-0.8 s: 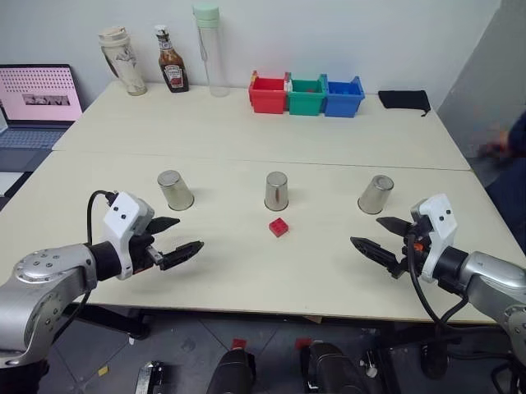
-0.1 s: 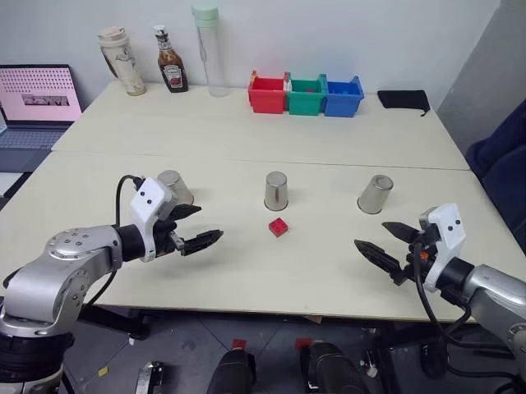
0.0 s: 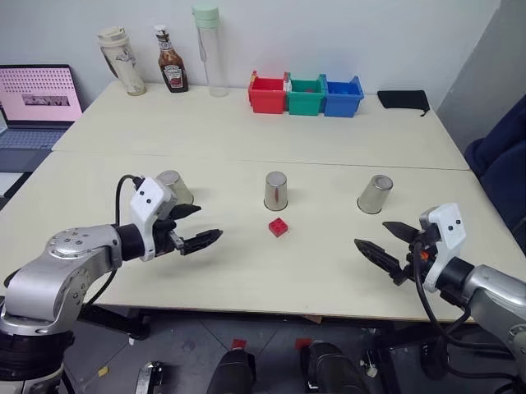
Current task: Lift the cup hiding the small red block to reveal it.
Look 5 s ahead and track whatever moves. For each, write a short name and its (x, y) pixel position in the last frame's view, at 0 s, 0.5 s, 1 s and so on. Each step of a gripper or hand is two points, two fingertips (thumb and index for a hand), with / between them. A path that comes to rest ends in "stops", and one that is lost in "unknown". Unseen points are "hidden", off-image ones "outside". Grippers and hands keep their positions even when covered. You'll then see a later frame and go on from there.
steel cup: (276, 191) (276, 191) (276, 191) (278, 207) (278, 202) (321, 186) hidden (381, 205) (380, 203) (380, 201) (393, 204)
steel cup: (376, 195) (376, 195) (376, 195) (376, 195) (376, 195) (307, 203) (278, 200) (278, 199) hidden hidden hidden
left gripper: (201, 208)/(223, 231) (201, 209)/(223, 232) (200, 208)/(222, 231) (197, 208)/(220, 230) (197, 206)/(219, 228) (201, 203)/(222, 226) (203, 199)/(223, 222) (216, 198)/(235, 223) (265, 198)/(282, 228) (322, 199)/(336, 235) (323, 197)/(337, 232)
right gripper: (382, 222)/(354, 240) (382, 221)/(354, 237) (380, 215)/(351, 230) (377, 208)/(347, 222) (377, 209)/(349, 222) (376, 206)/(349, 220) (378, 205)/(351, 219) (384, 218)/(354, 230) (387, 211)/(361, 218) (390, 198)/(368, 199) (403, 198)/(381, 201)
hand on the left: outside outside (308, 195)/(257, 171) (300, 214)/(262, 204) (291, 212)/(264, 210) (332, 199)/(307, 197) (372, 201)/(350, 199) (393, 210)/(358, 208) outside outside outside
hand on the right: outside outside outside outside (413, 177)/(406, 213) (323, 200)/(307, 217) (290, 203)/(268, 215) (451, 255)/(445, 265) outside outside outside

